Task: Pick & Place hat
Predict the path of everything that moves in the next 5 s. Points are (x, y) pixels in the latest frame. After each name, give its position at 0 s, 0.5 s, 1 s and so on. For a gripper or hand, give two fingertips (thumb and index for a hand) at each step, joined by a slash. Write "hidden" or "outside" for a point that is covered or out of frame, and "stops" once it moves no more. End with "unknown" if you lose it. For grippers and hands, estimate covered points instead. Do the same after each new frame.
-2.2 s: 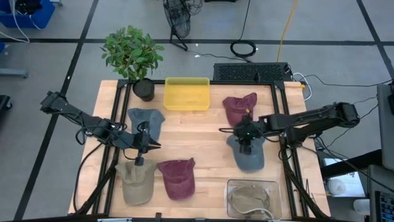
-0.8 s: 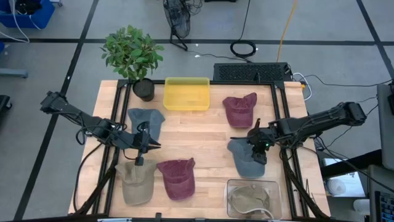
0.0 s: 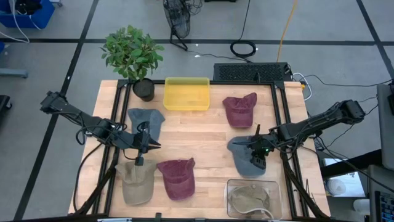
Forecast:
blue cap: (247, 155) (246, 155) (230, 149) (211, 139) (201, 123) (200, 116) (200, 123) (199, 130) stops
robot's left gripper: (162, 146)/(161, 148) (162, 146)/(161, 148) (163, 145)/(163, 146) (164, 144)/(164, 146) (164, 144)/(164, 146) (165, 140)/(165, 142) (165, 140)/(165, 142) (166, 136)/(166, 138) (181, 127)/(182, 132) (196, 124)/(196, 132) (198, 128)/(199, 135)
robot's right gripper: (251, 160)/(252, 154) (247, 159)/(247, 158) (234, 158)/(234, 157) (213, 144)/(213, 144) (201, 123)/(201, 122) (202, 118)/(202, 117) (200, 127)/(200, 126) (196, 130)/(196, 127) (205, 132)/(205, 126) (220, 127)/(221, 121) (223, 125)/(224, 120)

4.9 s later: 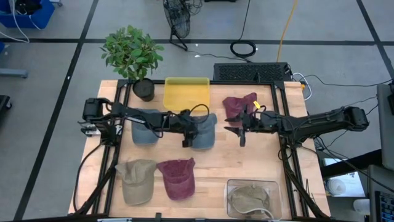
blue cap: (199, 131) (200, 129) (198, 128) (195, 121) (191, 100) (188, 89) (188, 95) (188, 97) stops
human hand: outside outside outside outside outside (152, 219)/(145, 214) (161, 217)/(154, 211) (162, 217)/(160, 211) (158, 218)/(157, 211) (152, 220)/(154, 215) (150, 221)/(151, 217)
robot's left gripper: (198, 127)/(199, 134) (197, 130)/(197, 133) (197, 130)/(197, 130) (192, 119)/(191, 120) (186, 99)/(186, 99) (183, 88)/(183, 88) (186, 94)/(186, 95) (185, 90)/(184, 93) (184, 90)/(184, 93) (180, 91)/(180, 93) (182, 84)/(183, 87)
robot's right gripper: (223, 126)/(224, 120) (223, 125)/(224, 120) (224, 123)/(225, 117) (224, 123)/(225, 118) (224, 122)/(225, 117) (224, 122)/(225, 116) (224, 117)/(226, 112) (226, 109)/(227, 103) (227, 101)/(229, 96) (226, 103)/(229, 98) (227, 107)/(229, 102)

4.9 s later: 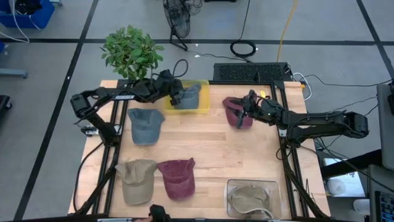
maroon cap: (239, 110) (239, 110) (239, 110) (239, 110) (239, 110) (239, 110) (239, 109) (239, 109) (239, 109) (231, 104) (228, 104)
robot's left gripper: (180, 83)/(181, 86) (180, 104)/(180, 107) (166, 116)/(166, 119) (165, 114)/(165, 118) (167, 115)/(167, 118) (169, 113)/(169, 117) stops
robot's right gripper: (226, 105)/(229, 100) (226, 109)/(228, 104) (221, 112)/(222, 107) (215, 119)/(216, 114) (235, 108)/(237, 103) (238, 111)/(239, 106) (240, 111)/(241, 107) (241, 111)/(241, 109) (240, 110)/(240, 109) (233, 105)/(233, 105) (230, 103)/(230, 103)

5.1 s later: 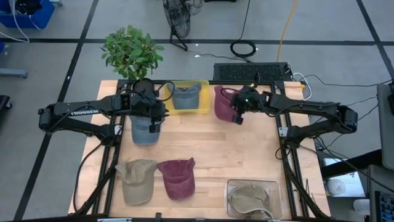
maroon cap: (228, 104) (218, 120) (208, 124) (199, 128) (193, 131) stops
robot's left gripper: (169, 112)/(169, 115) (169, 112)/(169, 115) (169, 111)/(169, 115) (168, 112)/(168, 115) (164, 109)/(165, 112) (154, 111)/(155, 114) (151, 116)/(153, 120) (147, 123)/(150, 128) (148, 121)/(151, 126) (148, 126)/(150, 131) (146, 130)/(148, 135)
robot's right gripper: (230, 104)/(230, 104) (221, 120)/(221, 120) (207, 128)/(207, 128) (195, 132)/(195, 131) (194, 132)/(194, 129) (197, 131)/(197, 124) (206, 114)/(207, 107) (203, 103)/(204, 97) (203, 103)/(205, 97) (205, 106)/(206, 100) (205, 107)/(207, 101)

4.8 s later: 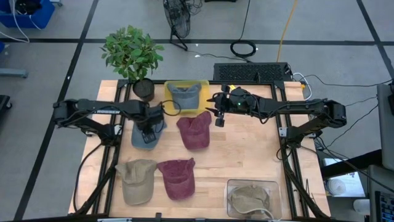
blue cap: (148, 130) (147, 130) (147, 127) (154, 117) (175, 99) (186, 91) stops
robot's left gripper: (146, 129)/(148, 135) (147, 130)/(149, 134) (148, 131)/(148, 132) (156, 121)/(156, 122) (177, 100)/(177, 100) (188, 93)/(188, 93) (187, 93)/(188, 94) (186, 93)/(187, 95) (184, 90)/(184, 93) (185, 95)/(184, 98) (186, 87)/(184, 94)
robot's right gripper: (205, 107)/(206, 101) (205, 107)/(207, 101) (205, 107)/(207, 101) (205, 109)/(206, 103) (207, 120)/(207, 114) (210, 129)/(211, 124) stops

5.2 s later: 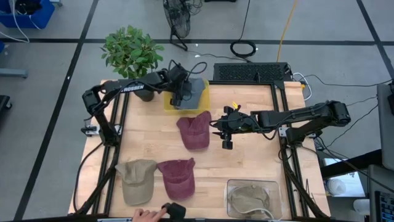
human hand: (166, 209)/(155, 212) (162, 213)/(153, 215) (159, 217)/(151, 217) (159, 216)/(150, 218) (159, 215)/(149, 218) (159, 213)/(148, 219) outside outside outside outside outside
robot's left gripper: (186, 85)/(184, 94) (185, 88)/(184, 93) (180, 89)/(180, 90) (182, 94)/(182, 95) (181, 92)/(181, 97) (182, 88)/(183, 95) (183, 88)/(182, 95) (181, 88)/(183, 95) (176, 93)/(177, 97) (170, 94)/(170, 97) (167, 94)/(168, 97)
robot's right gripper: (212, 132)/(213, 126) (212, 132)/(213, 126) (212, 132)/(213, 126) (212, 133)/(213, 127) (212, 131)/(213, 125) (212, 131)/(213, 125) (212, 131)/(213, 125) (211, 131)/(211, 125) (201, 129)/(202, 123) (194, 130)/(194, 125) (194, 134)/(194, 129)

